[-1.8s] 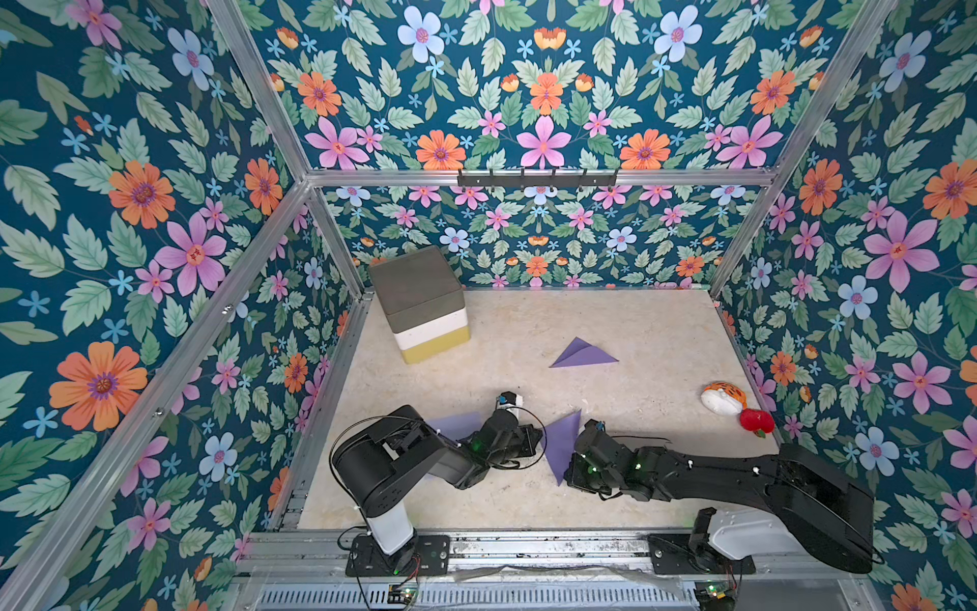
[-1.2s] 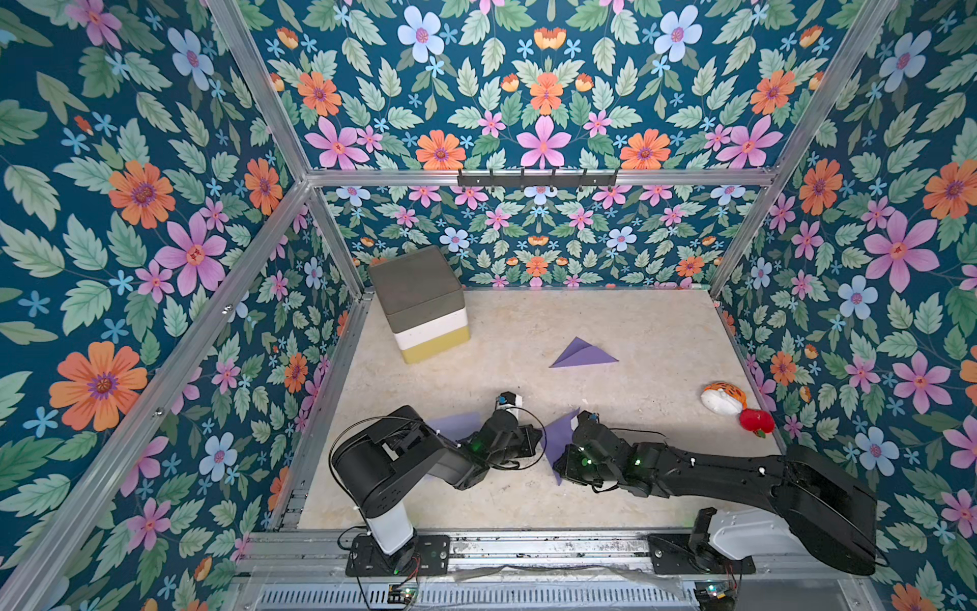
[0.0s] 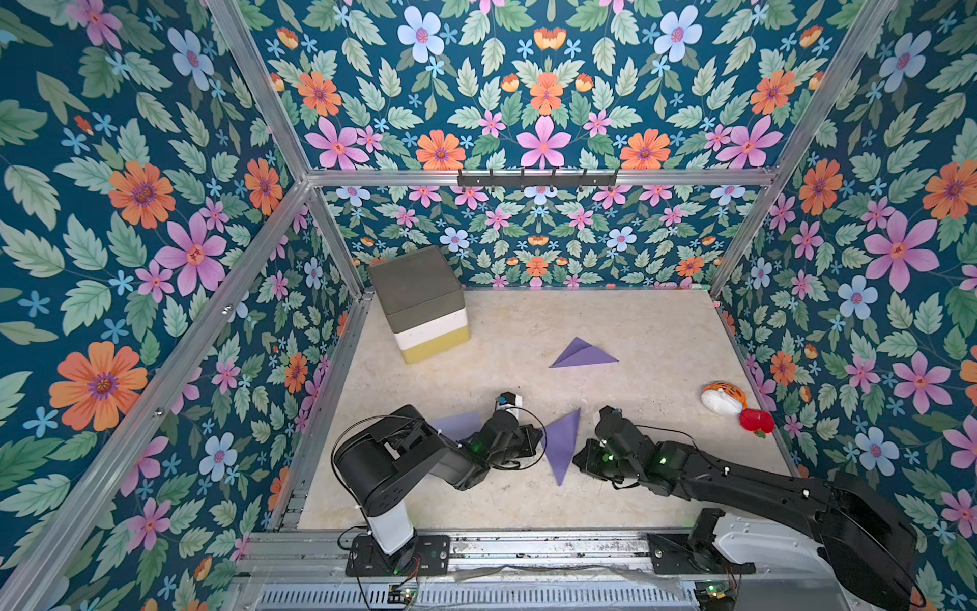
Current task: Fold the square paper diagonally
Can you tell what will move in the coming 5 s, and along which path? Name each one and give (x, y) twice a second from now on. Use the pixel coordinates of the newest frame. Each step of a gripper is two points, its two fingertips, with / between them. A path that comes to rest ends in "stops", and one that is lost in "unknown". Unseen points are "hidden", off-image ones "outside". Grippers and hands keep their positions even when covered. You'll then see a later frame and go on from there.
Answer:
right gripper: (572, 458)/(576, 464) (566, 432)/(569, 438) (574, 439)/(577, 445) (574, 437)/(577, 443) (571, 429)/(574, 435) (577, 428)/(580, 434) (573, 421)/(576, 428) (585, 421)/(588, 427) (577, 409)/(580, 415) (583, 406)/(586, 412) (593, 405)/(596, 411)

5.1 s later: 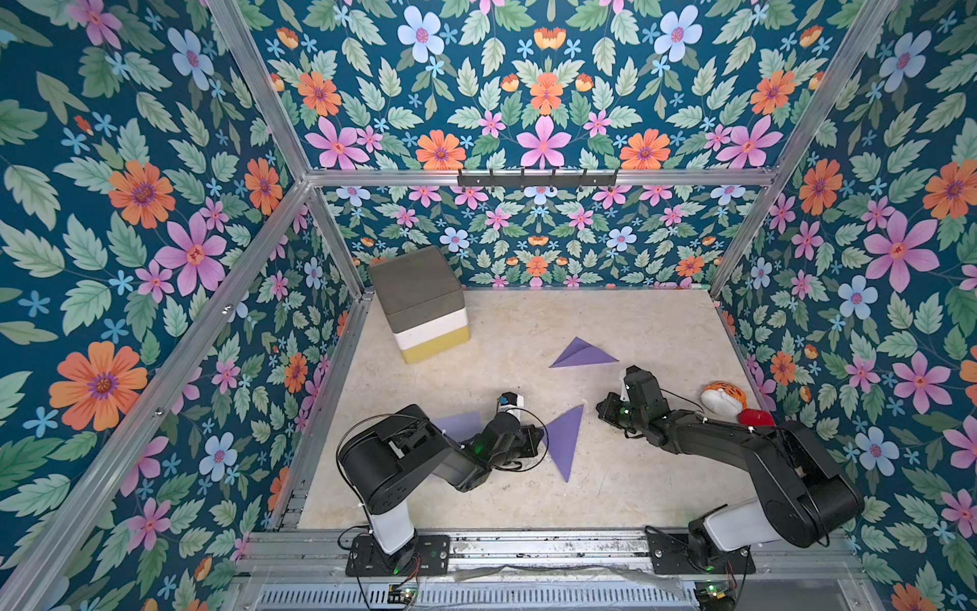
purple folded paper triangle: (565, 438) (574, 444) (582, 449) (588, 452) (590, 453) (591, 454) (592, 454) (592, 454) (592, 454) (592, 458) (585, 446)
left gripper: (545, 432)/(544, 438) (558, 433)/(556, 440) (571, 435)/(568, 442) (583, 432)/(580, 440) (582, 428)/(579, 435) (588, 446)/(585, 454) (591, 466)/(586, 474) (592, 466)/(588, 475) (591, 470)/(586, 477) (589, 475)/(585, 483) (580, 467)/(577, 477)
right gripper: (595, 405)/(598, 411) (600, 413)/(603, 419) (605, 421)/(607, 427) (606, 429)/(608, 435) (599, 443)/(602, 449) (595, 451)/(598, 457) (598, 452)/(601, 458) (598, 452)/(601, 458) (601, 450)/(604, 457) (608, 449)/(611, 455) (618, 440)/(621, 448)

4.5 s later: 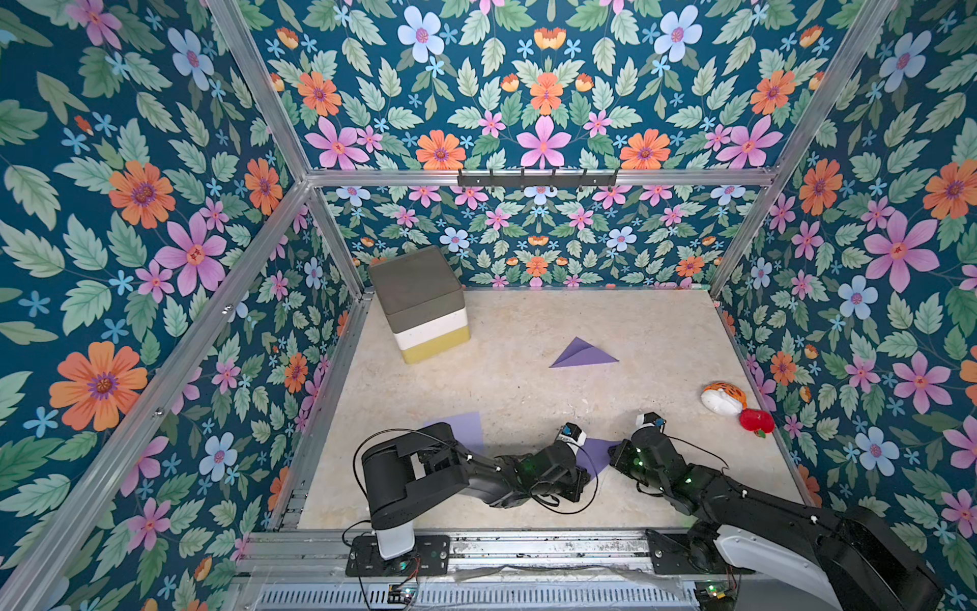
purple folded paper triangle: (592, 458) (585, 446) (574, 432) (574, 432) (574, 433) (574, 433) (574, 432) (574, 432) (569, 429) (557, 405) (537, 376)
left gripper: (589, 475)/(585, 483) (580, 467)/(577, 477) (569, 457)/(568, 466) (569, 457)/(568, 466) (569, 457)/(568, 466) (569, 458)/(568, 467) (569, 458)/(568, 467) (569, 458)/(568, 467) (560, 458)/(559, 467) (527, 450)/(528, 459) (495, 444)/(500, 452)
right gripper: (608, 449)/(611, 455) (618, 440)/(621, 448) (589, 435)/(592, 441) (578, 435)/(581, 441) (589, 425)/(592, 432) (601, 417)/(605, 427) (598, 418)/(603, 430) (587, 422)/(593, 432) (583, 417)/(588, 425) (576, 395)/(579, 402) (556, 369)/(558, 376)

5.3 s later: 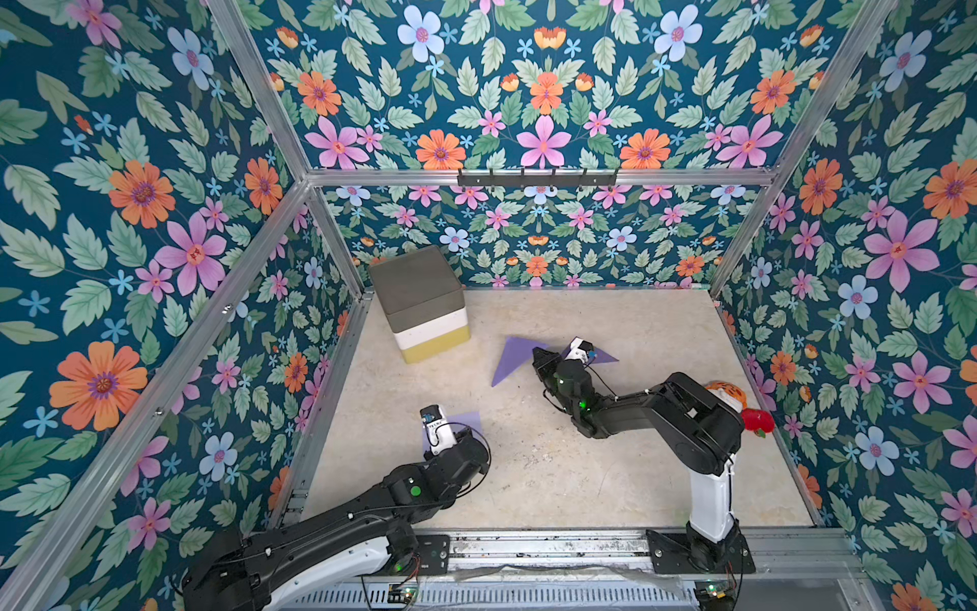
purple folded paper triangle: (518, 354) (498, 357) stops
lavender square paper: (455, 443) (455, 443) (455, 443) (455, 443) (455, 443) (489, 438) (516, 442) (537, 449) stops
left gripper: (478, 443)/(484, 449) (464, 437)/(470, 445) (455, 427)/(462, 434) (446, 418)/(454, 424) (448, 419)/(456, 425) (483, 418)/(489, 424) (511, 412)/(515, 419) (534, 405)/(536, 414) (510, 428)/(511, 437) (507, 438)/(508, 446) (505, 446)/(507, 452)
right gripper: (533, 350)/(534, 357) (510, 360)/(513, 367) (508, 360)/(511, 370) (505, 360)/(510, 374) (544, 382)/(545, 397) (584, 393)/(580, 410) (599, 403)/(596, 420) (606, 414)/(605, 431) (596, 414)/(596, 431) (577, 427)/(577, 442) (570, 432)/(571, 445)

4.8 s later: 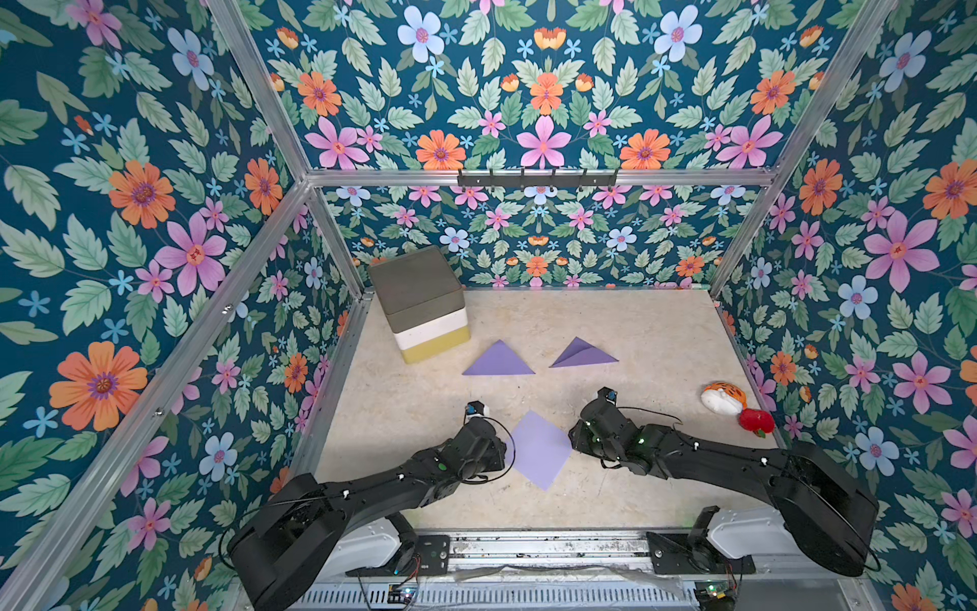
right gripper: (571, 431)/(572, 445) (570, 433)/(570, 446) (568, 437)/(568, 448) (565, 437)/(566, 448) (563, 437)/(565, 448) (561, 438)/(562, 448) (559, 440)/(561, 448) (556, 443)/(557, 449) (537, 432)/(539, 437) (533, 428)/(534, 432) (527, 429)/(529, 433)

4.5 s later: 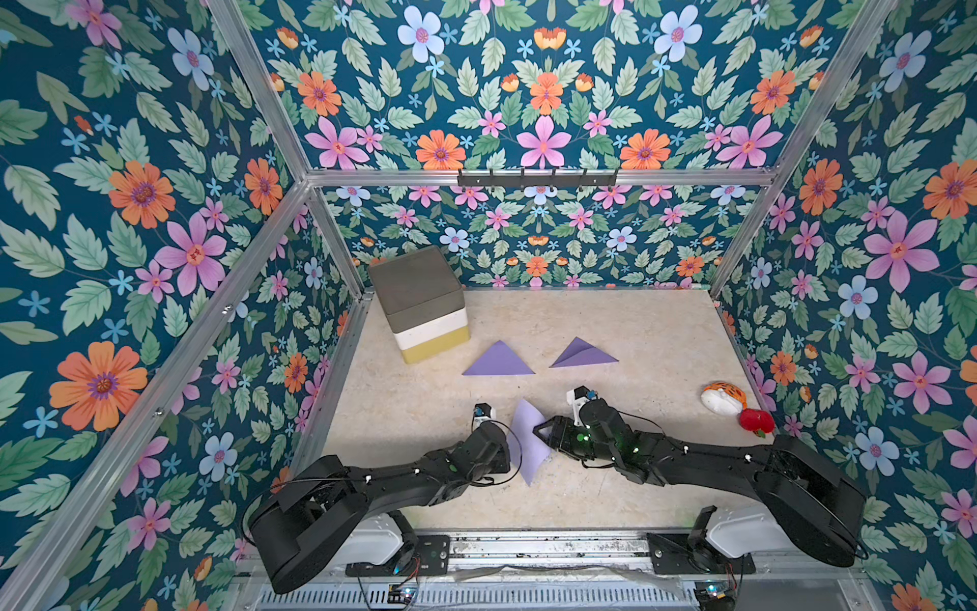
lavender square paper: (528, 441) (526, 442) (524, 444) (523, 444) (533, 443) (539, 445) (544, 446) (551, 446) (557, 446) (562, 447) (552, 446)
left gripper: (507, 449)/(508, 455) (507, 449)/(509, 455) (508, 448)/(509, 454) (508, 448)/(510, 454) (508, 448)/(510, 454) (508, 448)/(510, 454) (512, 447)/(514, 454) (519, 447)/(519, 454) (525, 446)/(525, 454) stops
right gripper: (533, 428)/(534, 432) (527, 429)/(529, 433) (520, 430)/(523, 434) (516, 431)/(519, 435) (538, 430)/(541, 437) (557, 431)/(560, 439) (567, 432)/(570, 441) (573, 431)/(575, 442) (580, 430)/(580, 443) (573, 430)/(575, 441) (538, 435)/(541, 441)

